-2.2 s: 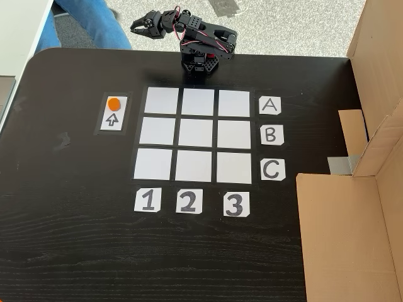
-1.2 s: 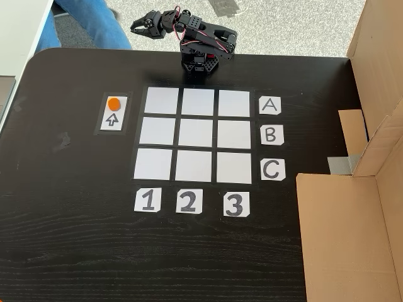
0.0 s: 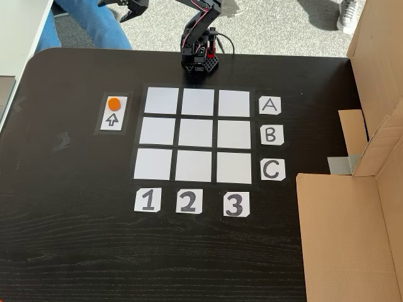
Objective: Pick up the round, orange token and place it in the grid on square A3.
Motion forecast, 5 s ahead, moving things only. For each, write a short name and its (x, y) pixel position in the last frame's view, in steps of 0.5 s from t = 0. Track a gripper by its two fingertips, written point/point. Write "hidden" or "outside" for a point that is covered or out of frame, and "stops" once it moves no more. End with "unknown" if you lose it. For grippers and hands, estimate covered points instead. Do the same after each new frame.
round orange token: (114, 104) (114, 104) (114, 104) (114, 104) (114, 104) (114, 104) (114, 104) (115, 104) (115, 103) (113, 102) (111, 89)
gripper: (120, 22)/(122, 6) (112, 35)/(104, 16) (111, 52)/(93, 34) (115, 67)/(92, 53) (120, 77)/(94, 65) (122, 84)/(97, 73) (122, 91)/(97, 82) (123, 97)/(99, 87) (122, 99)/(101, 91) (121, 102)/(113, 99) (107, 89)/(100, 86)

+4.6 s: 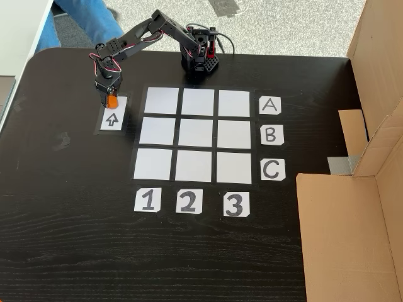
round orange token: (111, 102) (111, 86) (139, 79) (186, 81) (209, 84) (216, 87) (223, 91) (227, 94) (229, 97) stops
gripper: (118, 101)/(111, 98) (107, 85)/(99, 82) (132, 77)/(123, 76) (186, 80)/(180, 82) (213, 81)/(213, 86) (222, 85)/(223, 91) (222, 89)/(223, 95) (223, 93)/(225, 98) (226, 98)/(228, 103) (226, 95)/(226, 115) (214, 91)/(189, 95)

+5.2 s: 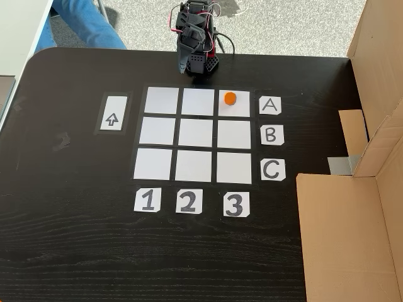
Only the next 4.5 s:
gripper: (192, 76)/(156, 65) (133, 11)/(133, 11) (129, 23)/(129, 23) (132, 35)/(132, 35) stops

